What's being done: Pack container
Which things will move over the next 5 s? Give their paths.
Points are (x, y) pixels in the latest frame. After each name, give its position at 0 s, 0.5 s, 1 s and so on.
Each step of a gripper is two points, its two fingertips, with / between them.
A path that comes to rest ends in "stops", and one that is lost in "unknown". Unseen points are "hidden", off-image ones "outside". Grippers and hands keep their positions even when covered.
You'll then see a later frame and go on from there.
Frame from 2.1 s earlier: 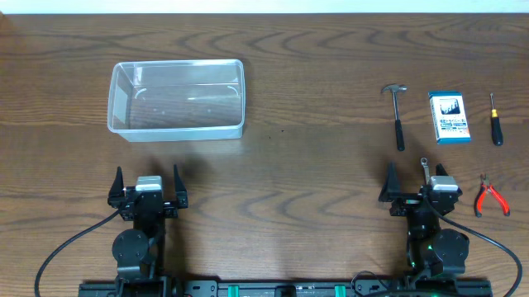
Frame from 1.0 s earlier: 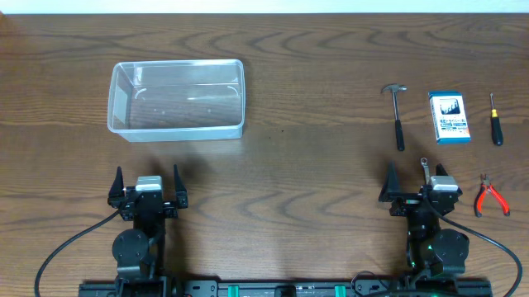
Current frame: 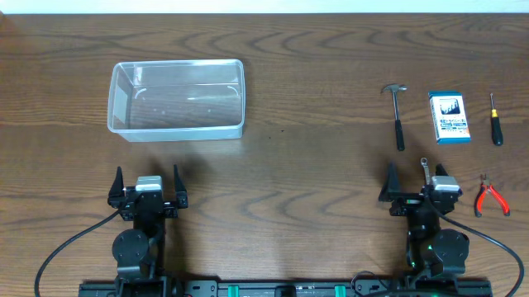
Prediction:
robot's left gripper: (132, 163)/(179, 165) (132, 163)/(179, 165) (132, 163)/(179, 165) (130, 162)/(178, 162) (135, 169)/(182, 169) (116, 136)/(172, 143) (87, 78)/(142, 83) (57, 97)/(101, 82) (63, 96)/(105, 81) stops
robot's right gripper: (392, 163)/(436, 166) (372, 168)/(398, 167) (369, 171)/(392, 158) (375, 98)/(405, 78) (321, 91)/(359, 72) (313, 88)/(353, 63) (276, 102)/(313, 83) (257, 104)/(291, 89) (230, 98)/(264, 83) (235, 100)/(272, 92) (228, 95)/(265, 89)

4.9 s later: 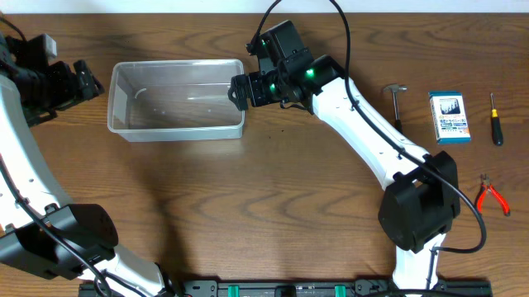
robot's left gripper: (64, 97)/(105, 81) (66, 95)/(107, 80) (82, 102)/(120, 87) stops
robot's right gripper: (228, 95)/(264, 88) (234, 98)/(271, 94) (235, 98)/(273, 95) (235, 103)/(271, 101) (240, 102)/(266, 101) (235, 106)/(265, 104) (234, 107)/(261, 105) (232, 110)/(258, 108) (235, 111)/(255, 109) (236, 113)/(253, 111) (236, 109)/(249, 108)

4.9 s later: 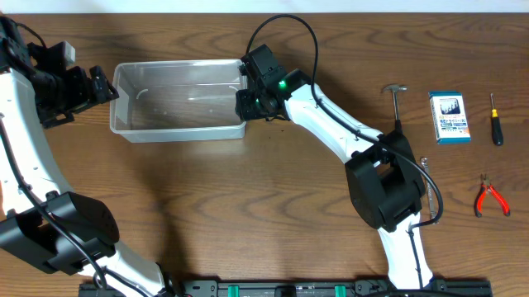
clear plastic container: (179, 101) (180, 101) (179, 104) (176, 108) (176, 109) (190, 99) (204, 89) (221, 85) (250, 100) (264, 110) (268, 115)
robot's right gripper: (236, 110)/(250, 109) (238, 107)/(245, 107) (237, 103)/(242, 102) (237, 95)/(237, 95) (231, 92)/(232, 92) (239, 84)/(239, 84) (258, 75)/(259, 75) (287, 78)/(287, 78) (319, 92)/(319, 92) (331, 101)/(332, 101) (333, 102)/(333, 102)

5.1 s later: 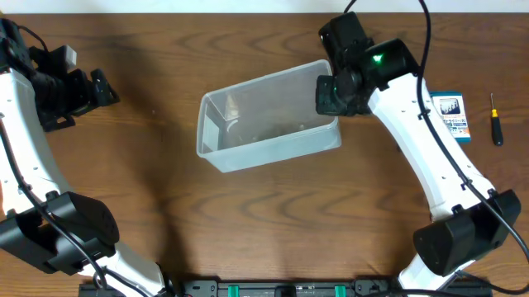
clear plastic container: (269, 116) (267, 114) (266, 118) (276, 115) (277, 122) (277, 127) stops
robot's right gripper: (332, 105)/(333, 105) (329, 101)/(330, 101) (332, 115)/(332, 115) (344, 116)/(345, 116) (344, 123)/(344, 123) (344, 131)/(344, 131) (343, 132)/(343, 132) (342, 133)/(342, 133) (342, 136)/(343, 136) (342, 138)/(343, 138) (339, 139)/(347, 139)

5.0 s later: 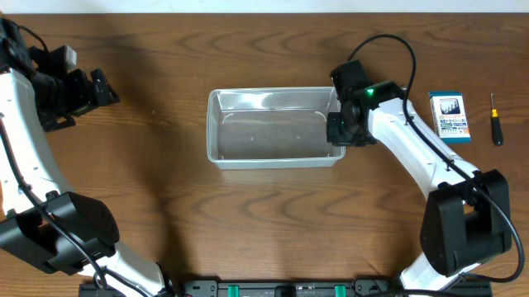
robot's right gripper: (339, 139)/(346, 139) (335, 137)/(349, 138) (330, 97)/(373, 98) (416, 77)/(471, 81) (431, 70)/(484, 70) (403, 86)/(445, 83) (390, 90)/(428, 86) (393, 89)/(431, 91) (391, 88)/(429, 91) (385, 100)/(422, 102) (381, 101)/(417, 102)

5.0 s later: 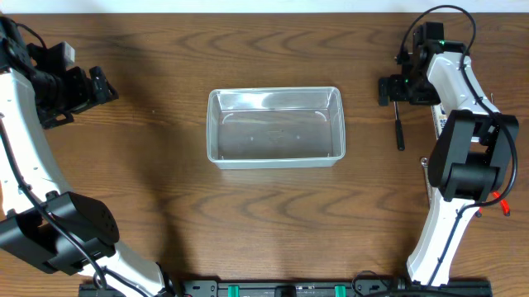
small hammer with black handle: (398, 116) (398, 116) (398, 116) (398, 116) (398, 116) (398, 116) (398, 116) (396, 99) (369, 71) (312, 87) (293, 106)
robot's right gripper: (381, 101)/(417, 102) (379, 105)/(414, 106) (379, 100)/(414, 101) (380, 101)/(412, 101) (387, 101)/(405, 101) (391, 100)/(401, 100) (396, 99)/(396, 99) (397, 83)/(397, 83) (362, 33)/(362, 33) (279, 82)/(279, 82) (264, 106)/(264, 106)

